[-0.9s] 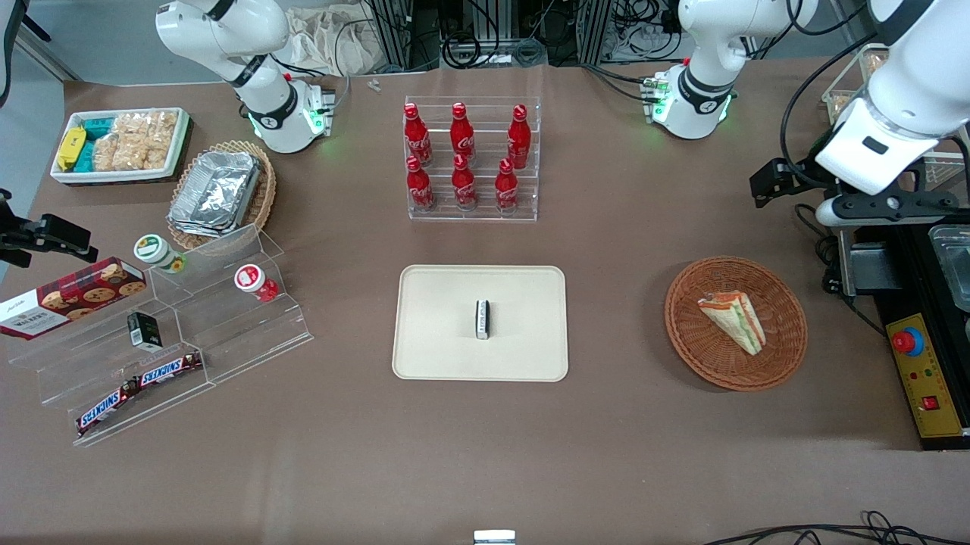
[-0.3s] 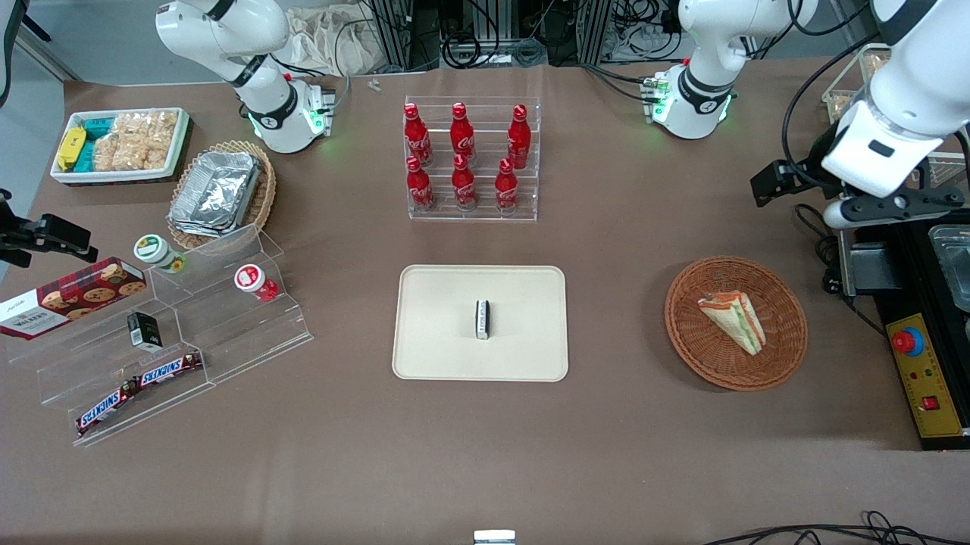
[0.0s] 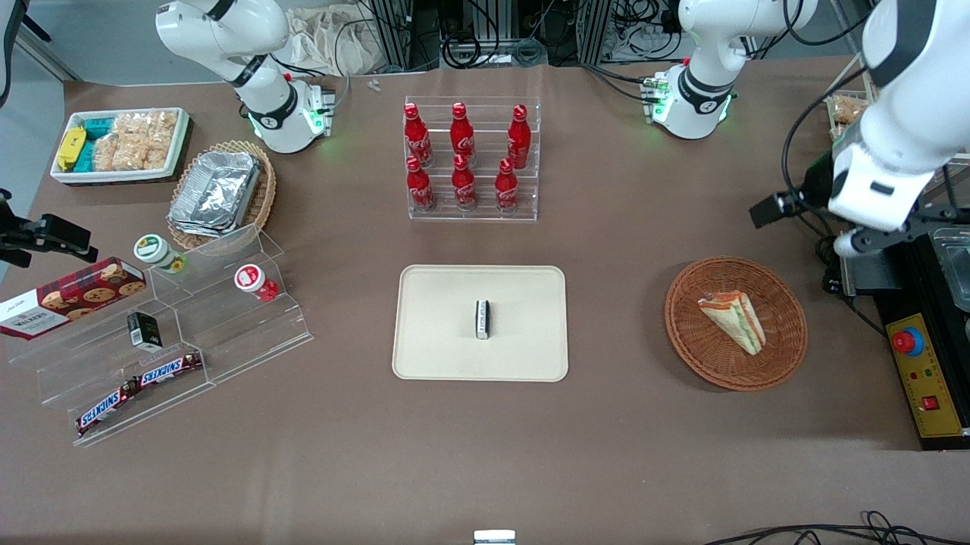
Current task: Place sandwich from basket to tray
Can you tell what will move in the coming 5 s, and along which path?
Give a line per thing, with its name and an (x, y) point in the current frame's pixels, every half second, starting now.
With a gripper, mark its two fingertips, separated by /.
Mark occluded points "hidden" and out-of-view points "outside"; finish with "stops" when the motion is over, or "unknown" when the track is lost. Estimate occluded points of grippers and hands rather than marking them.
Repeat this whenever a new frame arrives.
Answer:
triangular sandwich: (735, 319) (735, 319) (735, 319) (735, 319) (736, 299) (737, 276) (634, 298) (570, 310) (551, 315) stops
gripper: (760, 234)/(813, 215) (728, 295)/(762, 268) (717, 325)/(746, 298) (722, 330)/(747, 305) (744, 318)/(755, 308) (732, 272)/(742, 269) (616, 273)/(626, 274) (559, 293)/(568, 294) (544, 304)/(553, 305) (538, 310)/(569, 311) (608, 295)/(657, 290)

